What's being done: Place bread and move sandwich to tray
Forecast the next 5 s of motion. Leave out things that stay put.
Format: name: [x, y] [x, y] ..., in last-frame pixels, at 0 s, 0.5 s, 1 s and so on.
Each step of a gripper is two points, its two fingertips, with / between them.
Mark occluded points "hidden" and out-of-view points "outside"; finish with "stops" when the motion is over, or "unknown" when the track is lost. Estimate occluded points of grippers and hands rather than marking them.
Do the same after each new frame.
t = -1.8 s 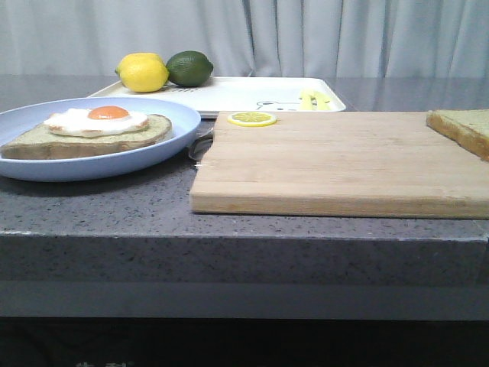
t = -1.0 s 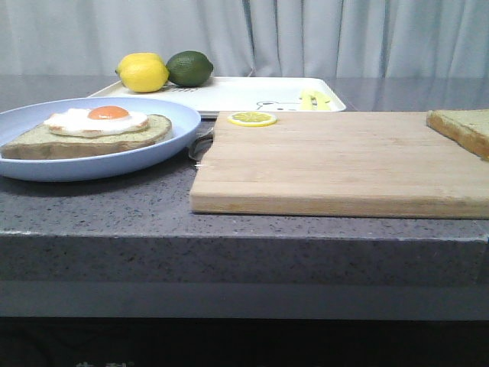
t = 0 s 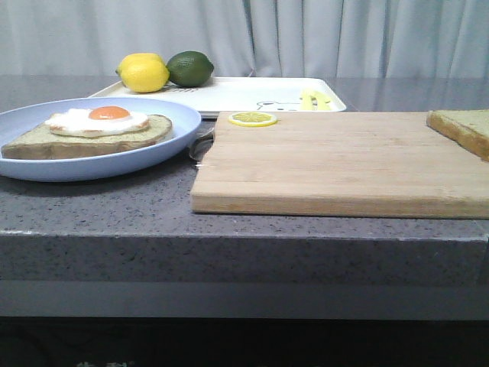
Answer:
plain bread slice: [480, 133] [480, 133] [480, 133] [480, 133] [480, 133] [473, 133] [462, 130] [395, 107] [226, 61] [89, 38] [92, 101]
right gripper: outside outside outside outside outside outside outside outside outside [176, 13]/[186, 14] [150, 67]/[164, 79]

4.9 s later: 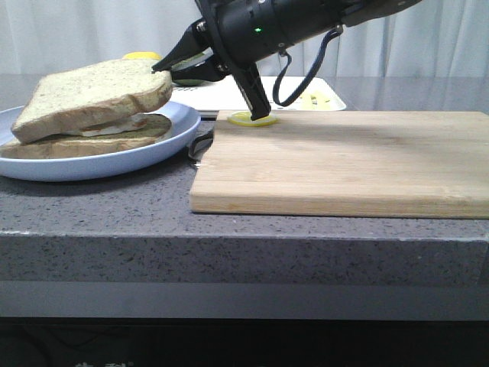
plain bread slice: [93, 99] [84, 106] [84, 109] [84, 109] [84, 109] [84, 109] [84, 109] [84, 109] [82, 108] [77, 107] [80, 104]
right gripper: [152, 69]/[165, 77] [139, 59]/[162, 90] [226, 39]/[230, 49] outside outside outside outside outside outside outside outside

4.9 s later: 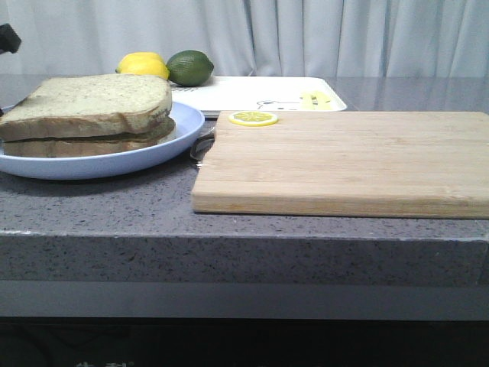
plain bread slice: [87, 106] [89, 65] [107, 11] [172, 14] [192, 52] [200, 63] [204, 67] stops
blue plate: [90, 137] [96, 90] [115, 25] [177, 29] [193, 72] [199, 84] [202, 88] stops
bread slice with egg: [90, 135] [94, 87] [113, 21] [178, 27] [195, 70] [201, 81] [205, 85] stops
left gripper: [5, 116]/[0, 131] outside [40, 9]/[28, 18] [112, 31]/[100, 38] [139, 75]/[128, 82] [133, 57]/[123, 64] [118, 25]/[110, 31] [101, 2]/[94, 7] outside outside outside

